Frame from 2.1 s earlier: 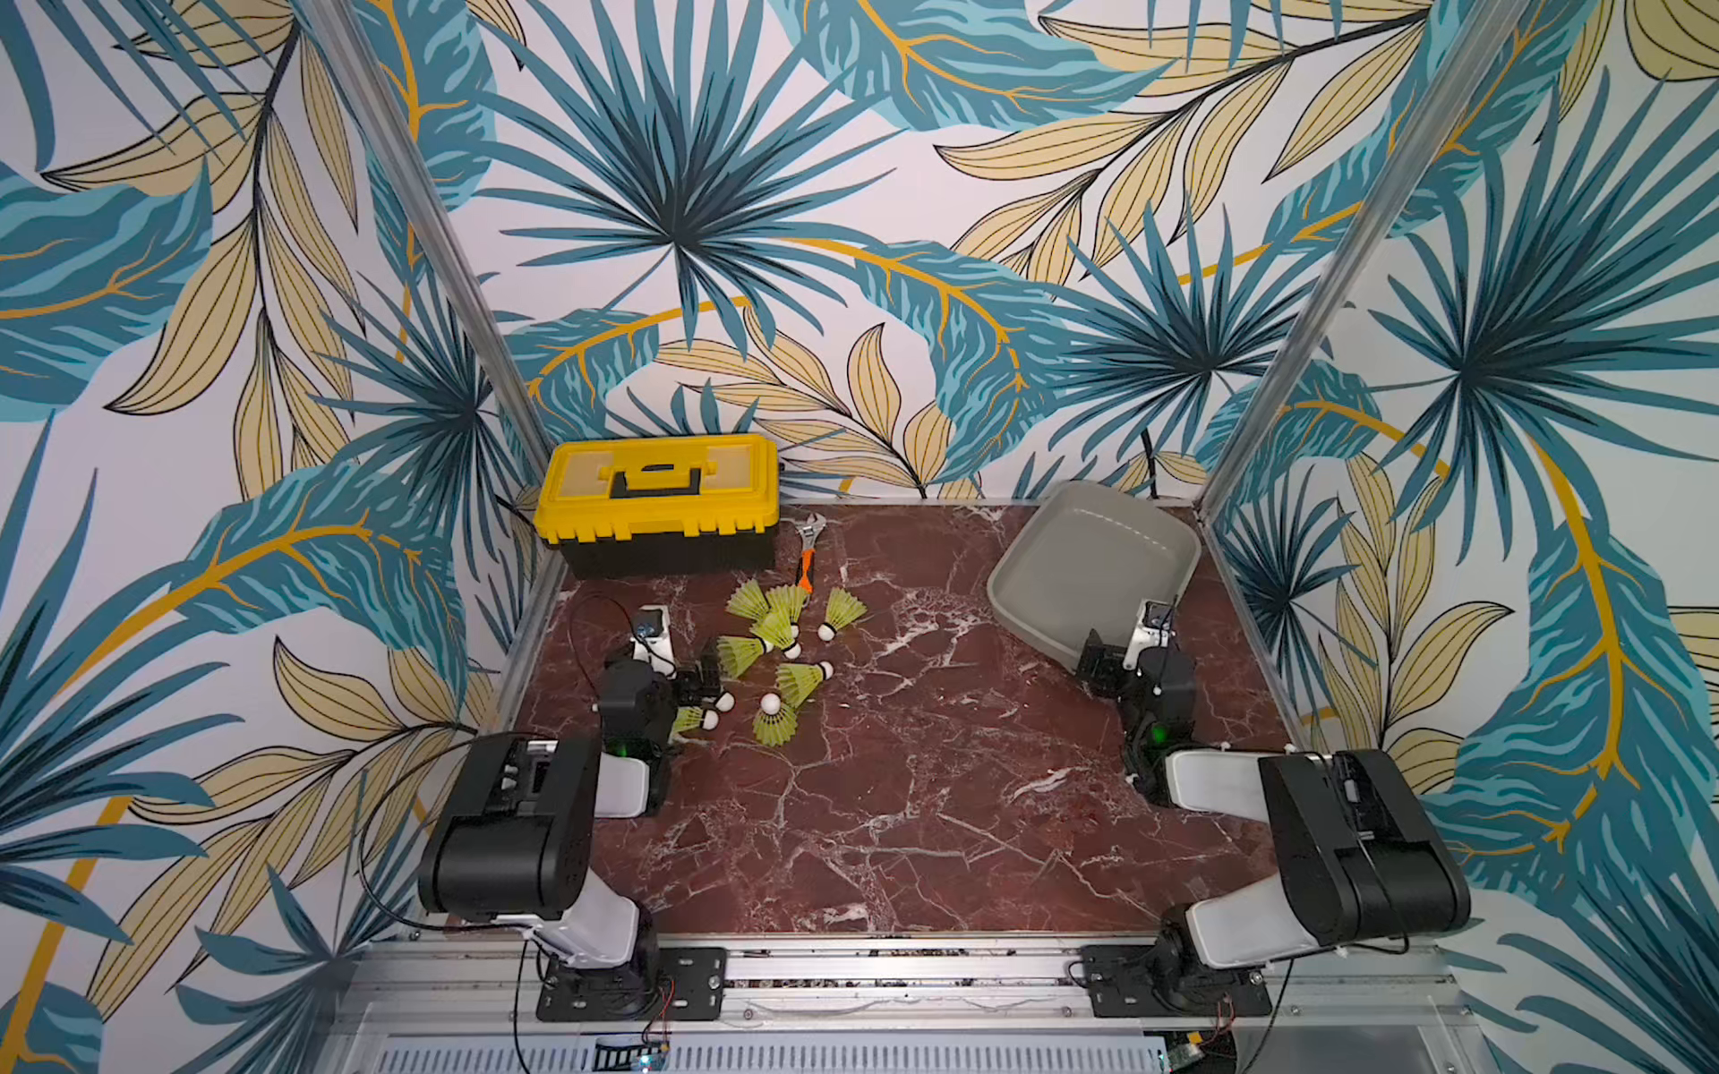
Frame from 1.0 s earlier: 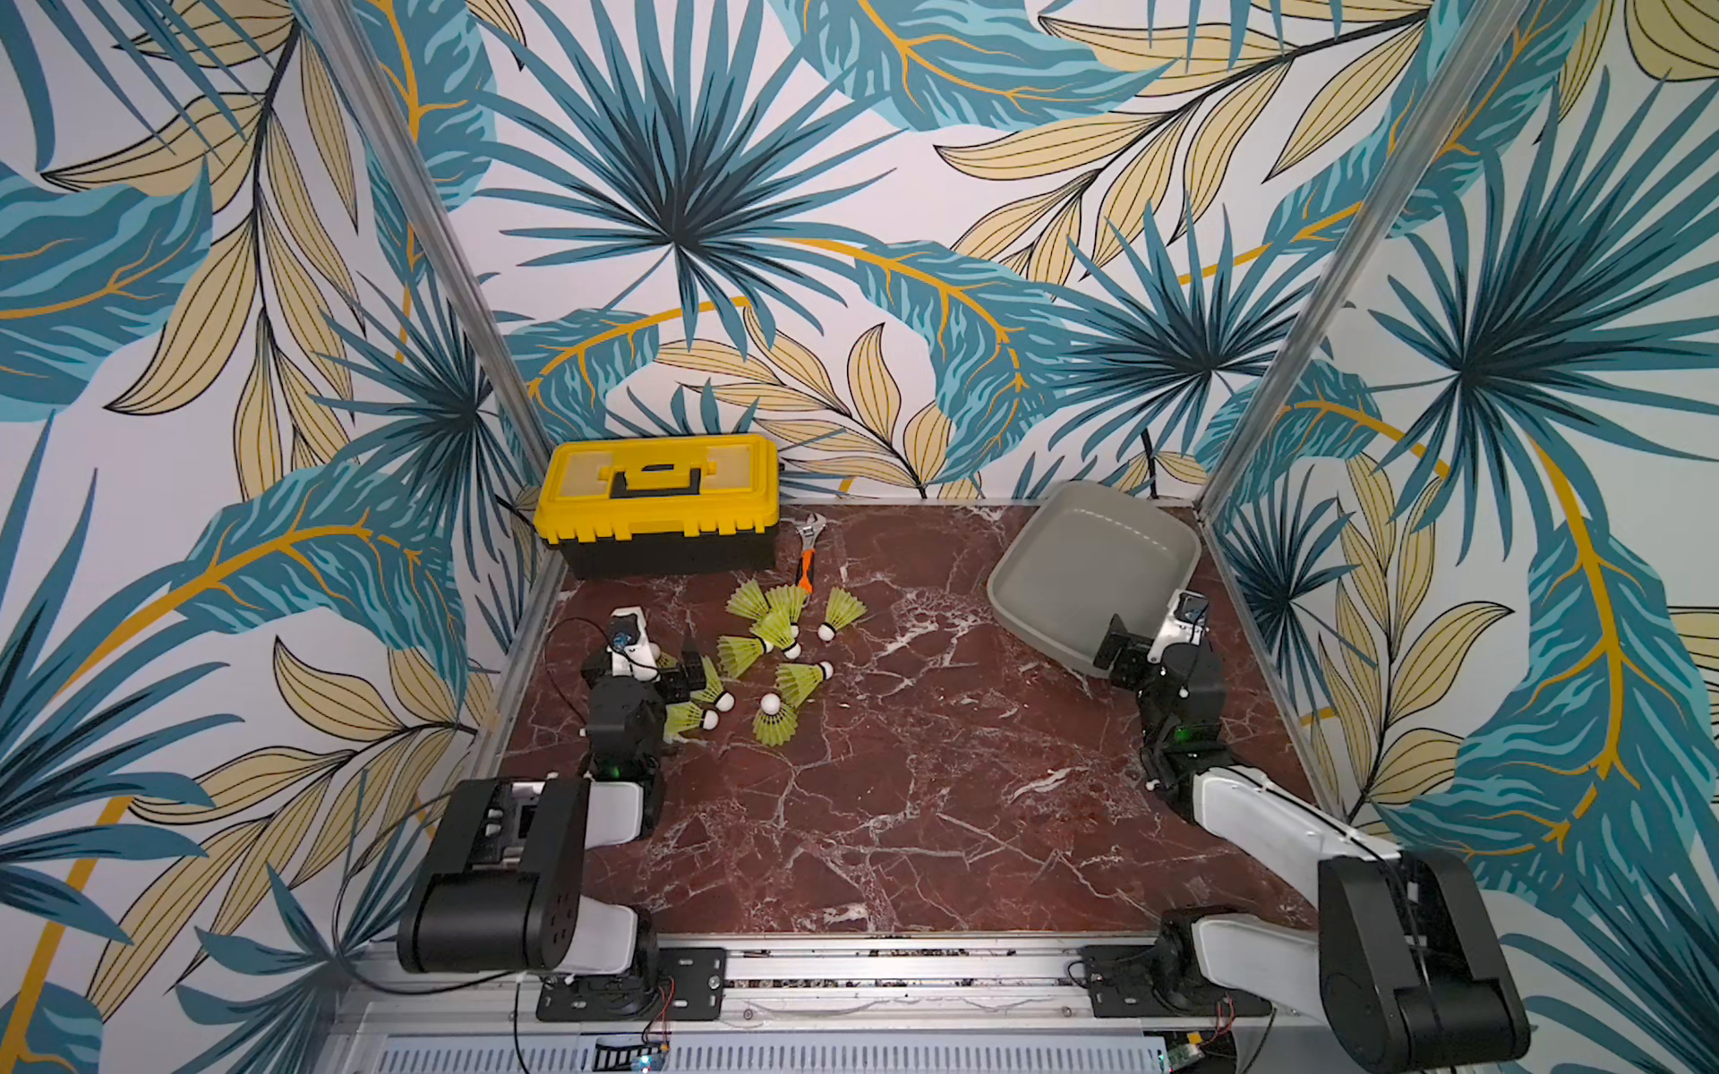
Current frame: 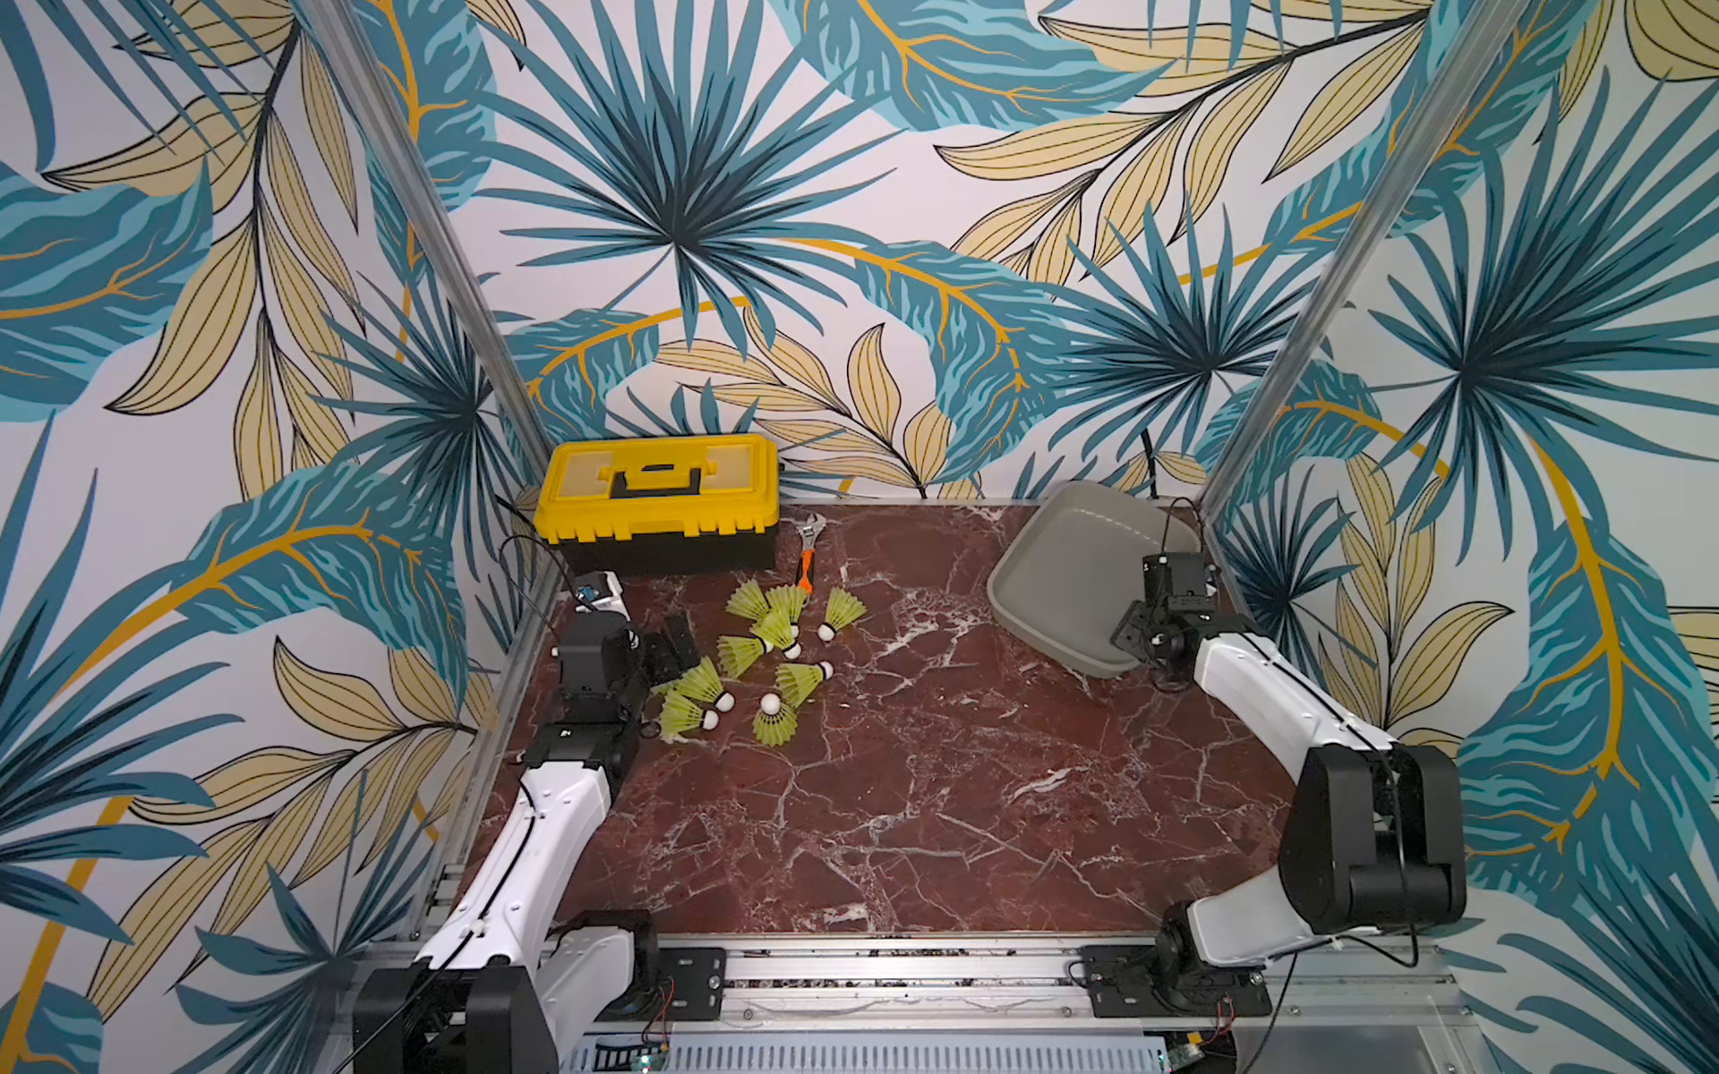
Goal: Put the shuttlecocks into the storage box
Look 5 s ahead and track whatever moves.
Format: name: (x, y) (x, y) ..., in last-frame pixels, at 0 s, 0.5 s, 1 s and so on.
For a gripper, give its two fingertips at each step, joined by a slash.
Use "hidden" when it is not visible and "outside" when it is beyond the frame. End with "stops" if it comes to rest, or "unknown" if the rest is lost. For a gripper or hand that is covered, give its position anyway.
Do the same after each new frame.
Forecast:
gray plastic storage box: (1096, 577) (1092, 585) (1089, 592) (1039, 619) (987, 650) (970, 673) stops
robot's left gripper: (614, 639)/(681, 617) (621, 647)/(687, 625) (624, 651)/(690, 629) (628, 655)/(692, 632) (629, 656)/(693, 633) (631, 656)/(695, 633) (636, 655)/(699, 632) (658, 648)/(711, 631) (713, 649)/(732, 637) (725, 651)/(737, 642) (737, 640)/(737, 640)
robot's right gripper: (1135, 628)/(1176, 651) (1139, 643)/(1162, 656) (1146, 659)/(1152, 662) (1119, 683)/(1125, 686) (1072, 707)/(1078, 709) (1057, 731)/(1063, 732) (1042, 736)/(1058, 738) (1045, 714)/(1080, 718) (1042, 703)/(1077, 707) stops

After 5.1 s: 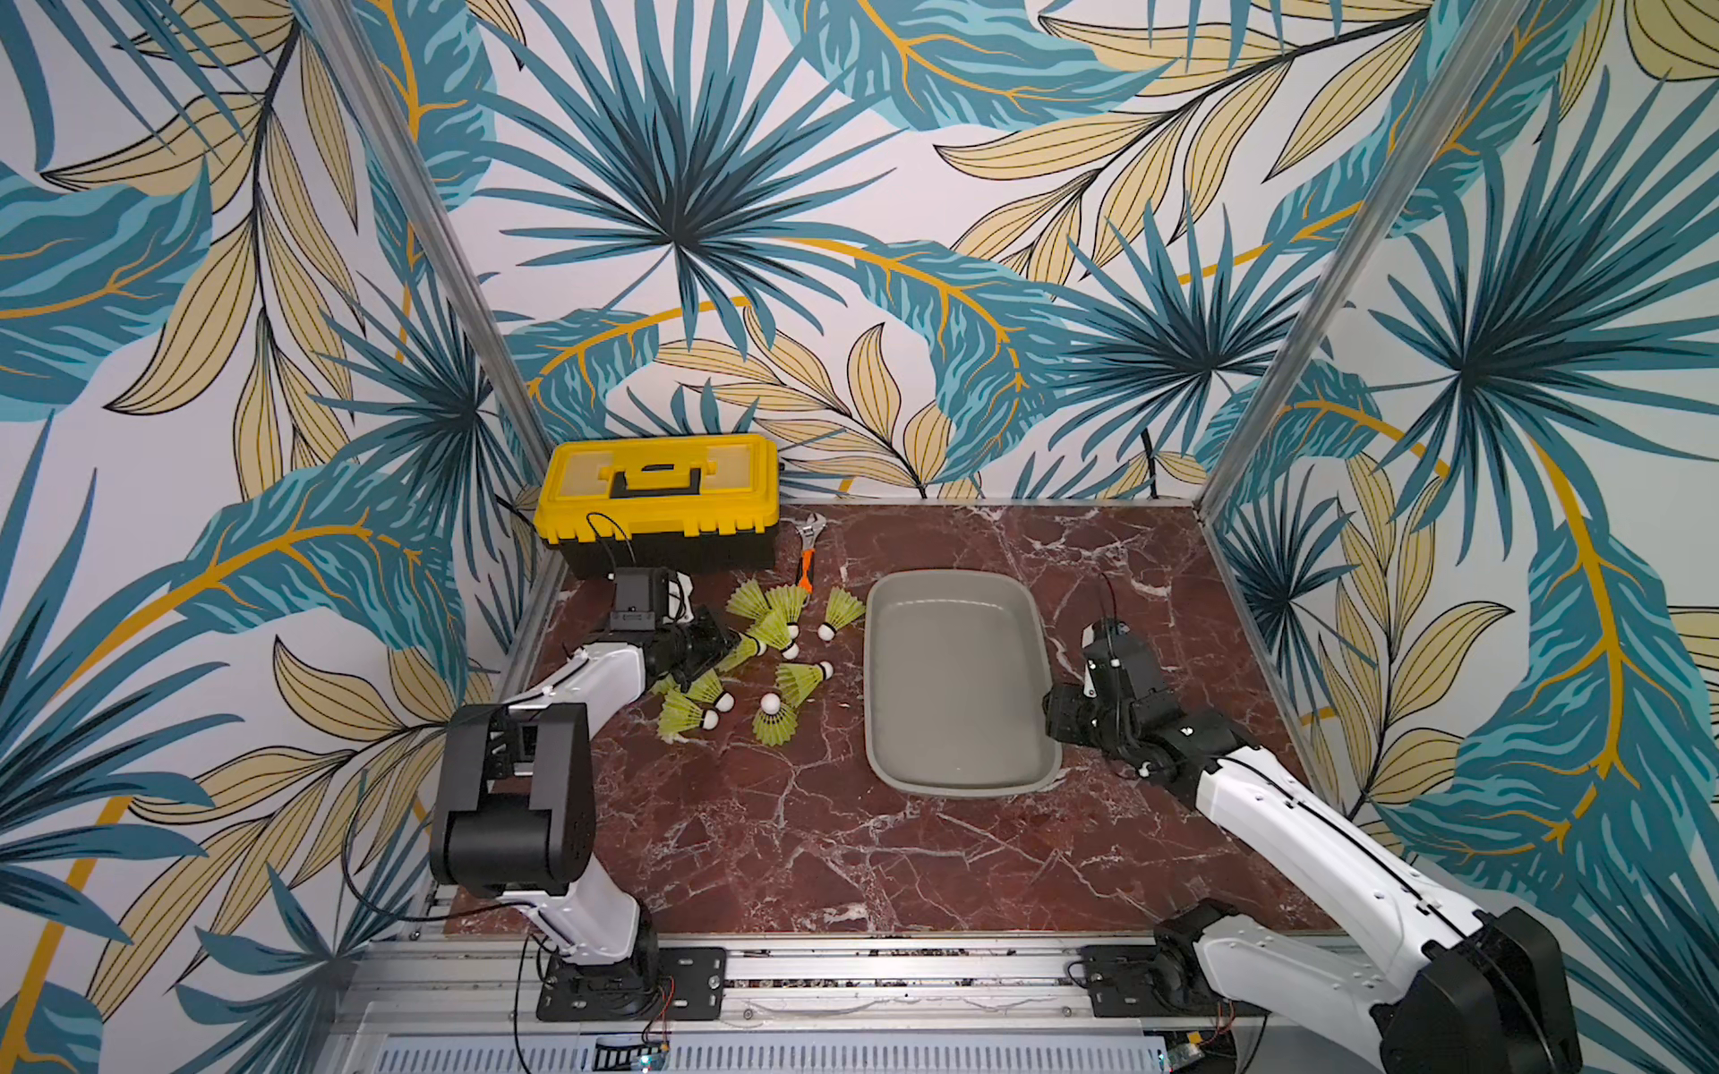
yellow shuttlecock: (739, 650) (790, 653) (842, 656) (869, 659) (879, 661) (885, 661) stops
robot's left gripper: (737, 637)/(737, 637) (736, 633)/(737, 633) (836, 644)/(836, 644) (868, 656)/(868, 656) (879, 651)/(879, 651) (881, 658)/(881, 658) (877, 660)/(884, 659) (875, 670)/(889, 668) (866, 657)/(887, 658) (873, 658)/(889, 660) (886, 666)/(886, 666)
robot's right gripper: (1043, 698)/(1079, 703) (1000, 667)/(1032, 656) (936, 670)/(960, 642) (907, 672)/(928, 638) (898, 679)/(914, 643) (896, 678)/(906, 652) (899, 681)/(904, 666) stops

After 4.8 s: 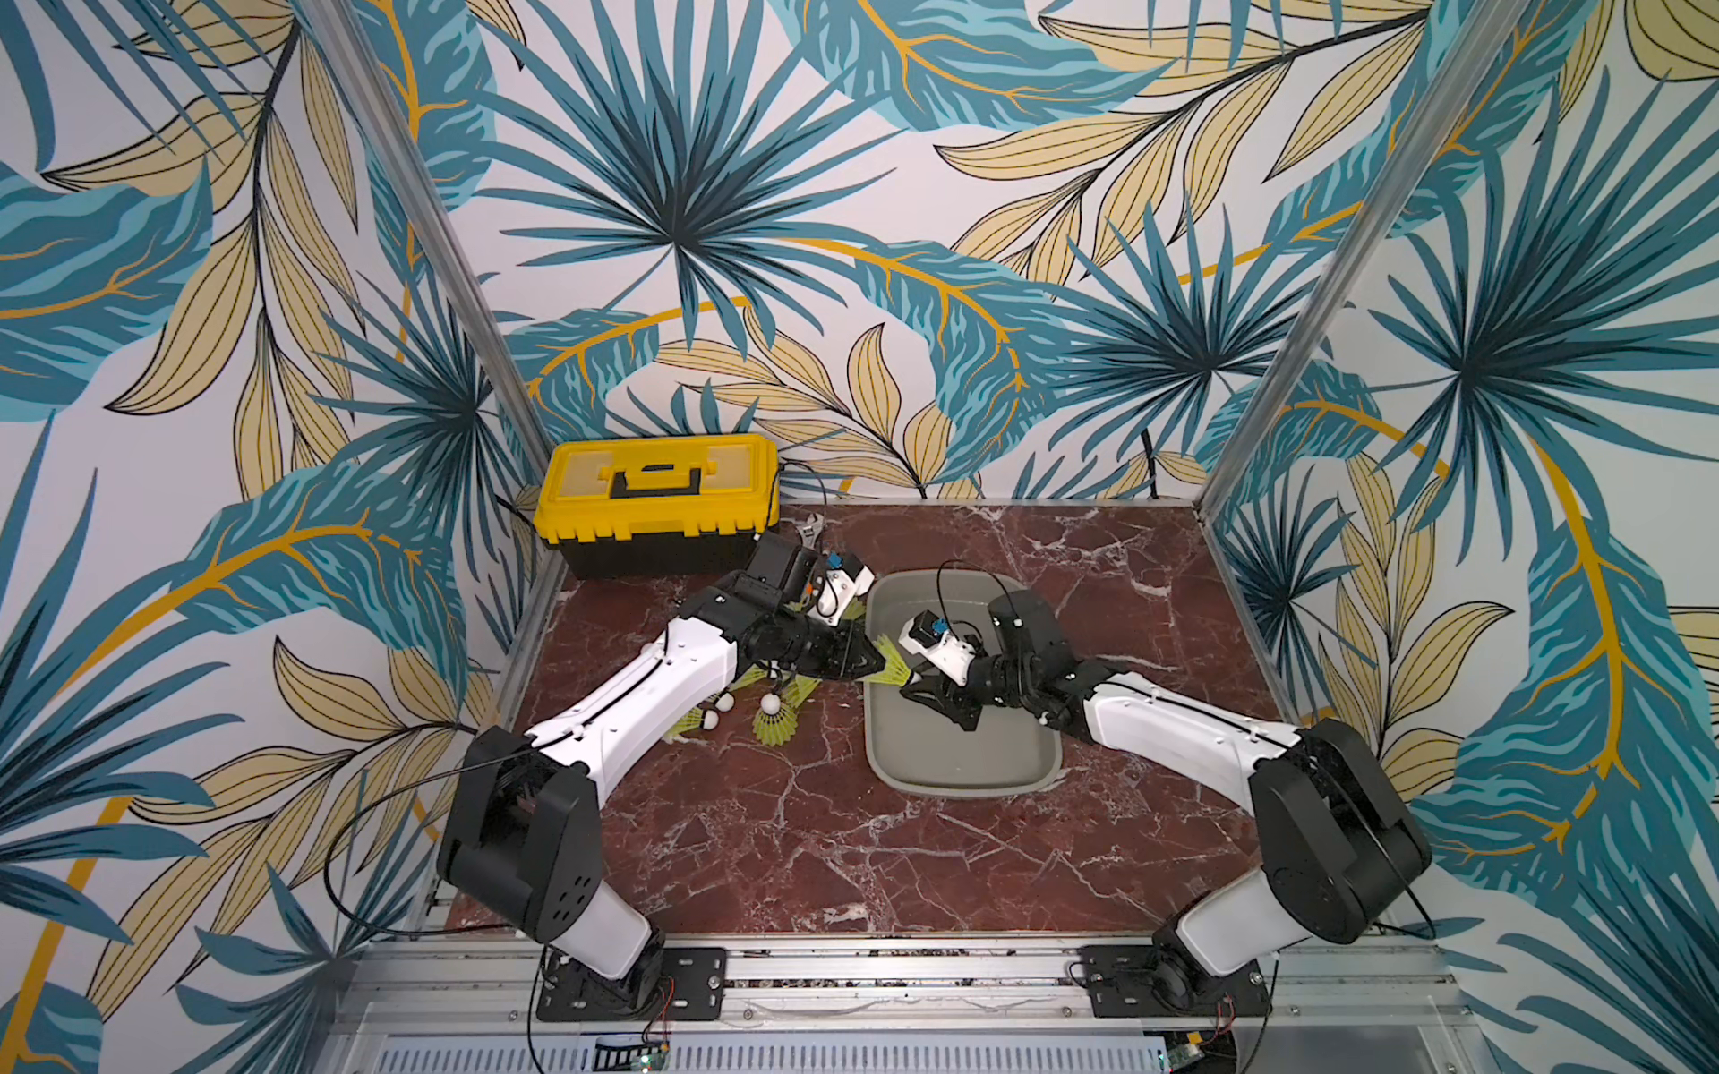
yellow shuttlecock: (892, 666) (903, 647) (928, 619) (954, 622) (968, 620) stops
robot's left gripper: (880, 666)/(885, 666) (903, 634)/(904, 634) (929, 619)/(929, 619) (958, 610)/(958, 610) (972, 606)/(972, 606) (977, 608)/(977, 608) (981, 595)/(983, 594) (975, 601)/(987, 595) (959, 605)/(978, 599) (953, 558)/(976, 553) (857, 566)/(888, 564)
robot's right gripper: (902, 687)/(908, 673) (914, 683)/(933, 649) (977, 668)/(1013, 642) (1017, 665)/(1060, 646) (1024, 670)/(1067, 652) (1026, 674)/(1068, 657) (1025, 676)/(1068, 659) (1026, 679)/(1069, 662) (1028, 682)/(1070, 665) (1030, 683)/(1073, 666) (1041, 683)/(1087, 670)

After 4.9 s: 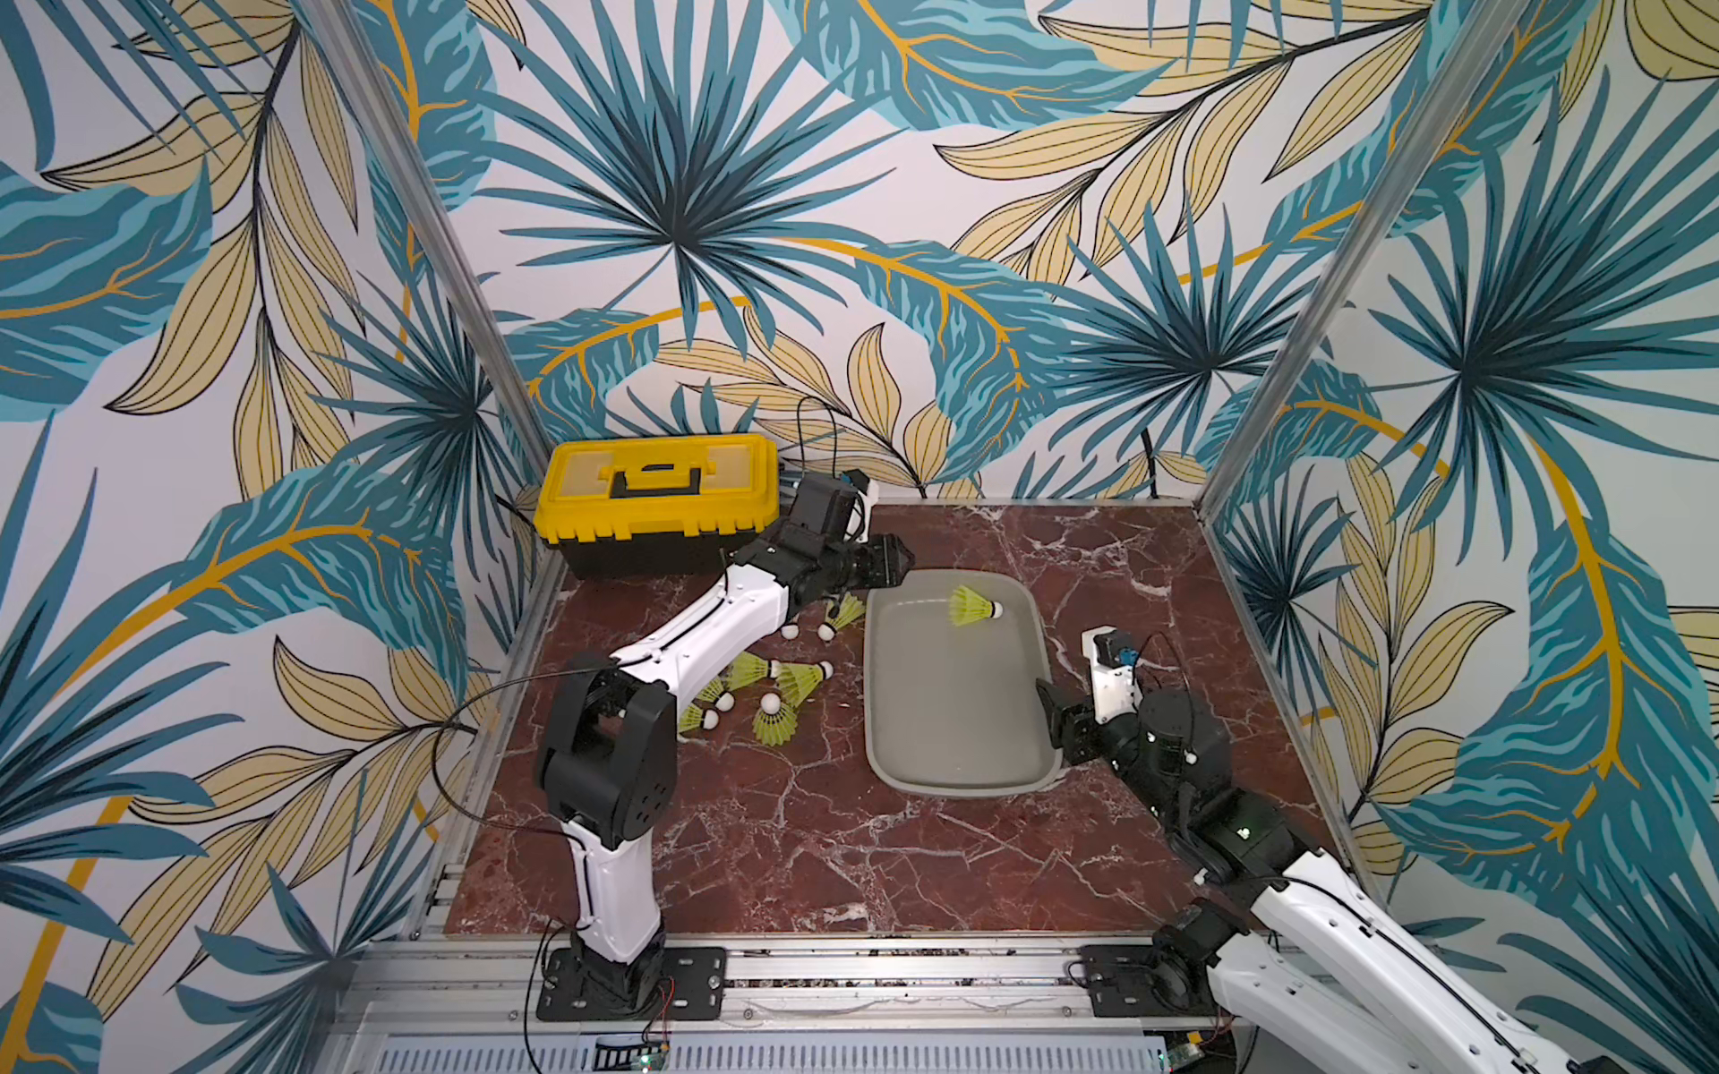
yellow shuttlecock: (838, 615) (838, 615) (839, 615) (843, 615) (842, 602) (839, 587) (844, 581) (868, 595) stops
robot's left gripper: (883, 563)/(912, 560) (815, 590)/(854, 598) (802, 625)/(838, 637) (814, 622)/(846, 632) (826, 625)/(838, 628) (833, 594)/(845, 593) (853, 607)/(864, 601) (878, 622)/(886, 613) (884, 611)/(891, 602) stops
robot's right gripper: (1039, 683)/(1083, 668) (1042, 686)/(1088, 673) (1042, 687)/(1087, 674) (1041, 687)/(1086, 674) (1040, 688)/(1085, 675) (1021, 694)/(1063, 678) (957, 686)/(991, 665) (895, 653)/(922, 630) (880, 636)/(902, 617) (877, 623)/(895, 609) (885, 616)/(896, 607)

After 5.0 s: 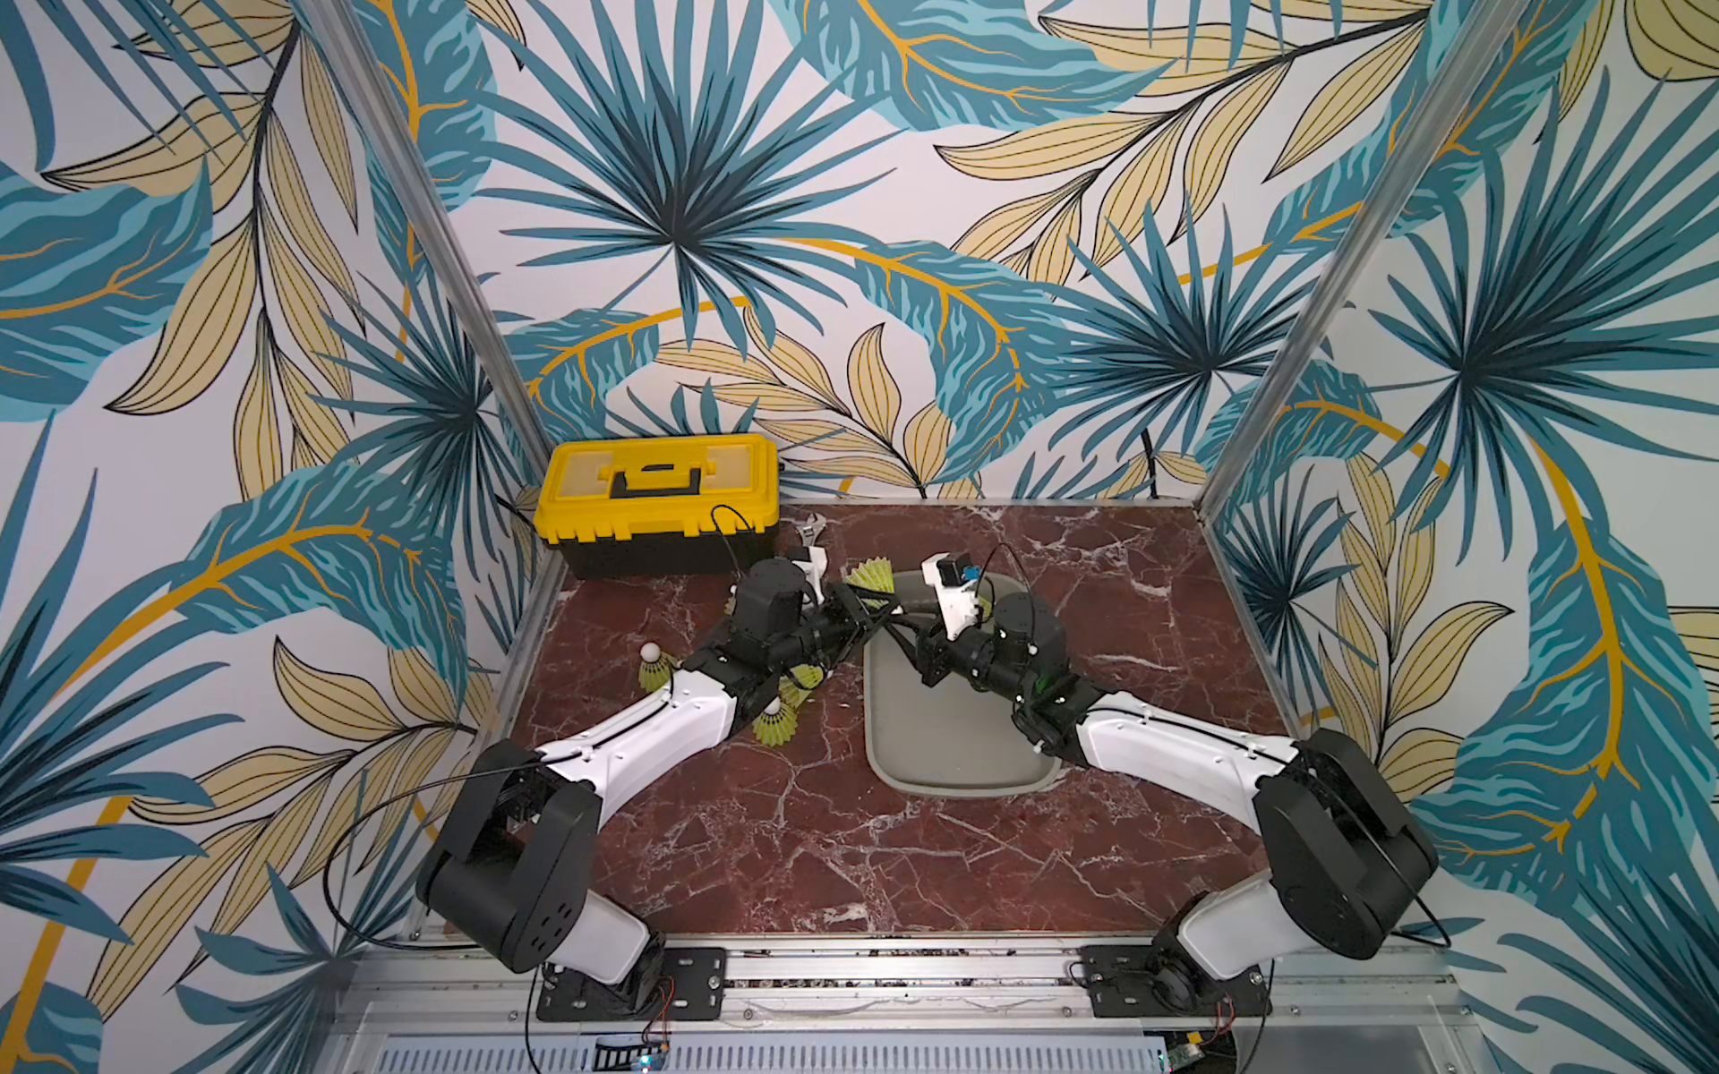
yellow shuttlecock: (876, 585) (892, 596) (905, 636) (898, 659) (899, 659) (909, 648) (927, 622) (945, 632) (962, 641) stops
robot's left gripper: (892, 612)/(898, 602) (879, 634)/(901, 611) (842, 629)/(876, 627) (862, 628)/(890, 635) (877, 646)/(890, 648) (903, 624)/(903, 624) (925, 601)/(925, 601) (950, 635)/(950, 635) (965, 633)/(965, 632) (971, 632)/(971, 632) (976, 621)/(976, 621)
robot's right gripper: (885, 616)/(896, 607) (899, 629)/(911, 621) (918, 663)/(928, 653) (912, 685)/(921, 672) (912, 685)/(921, 672) (917, 691)/(940, 662) (981, 681)/(1022, 655) (1042, 665)/(1093, 651) (1053, 672)/(1105, 659) stops

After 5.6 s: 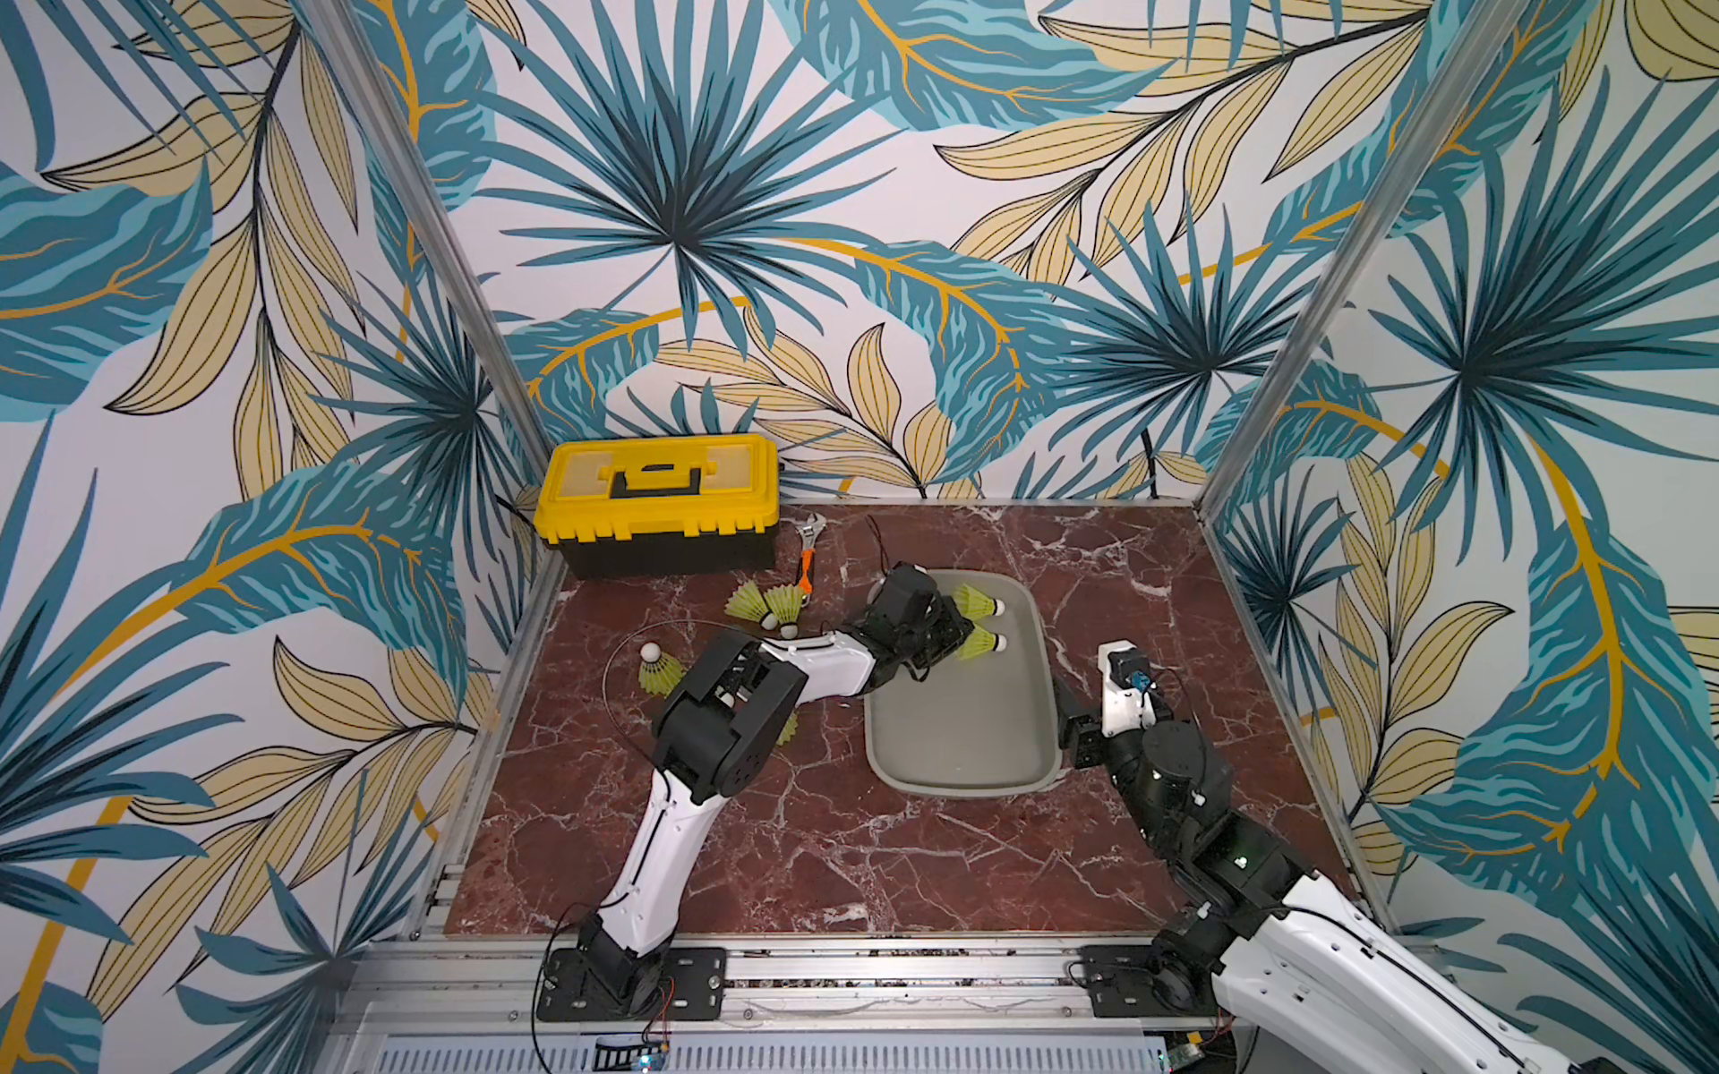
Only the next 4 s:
robot's left gripper: (973, 627)/(974, 627) (972, 631)/(978, 626) (969, 633)/(984, 621) (955, 623)/(973, 608) (881, 585)/(904, 571) (779, 637)/(813, 624) (781, 675)/(812, 664) (787, 686)/(808, 678) (811, 671)/(811, 671)

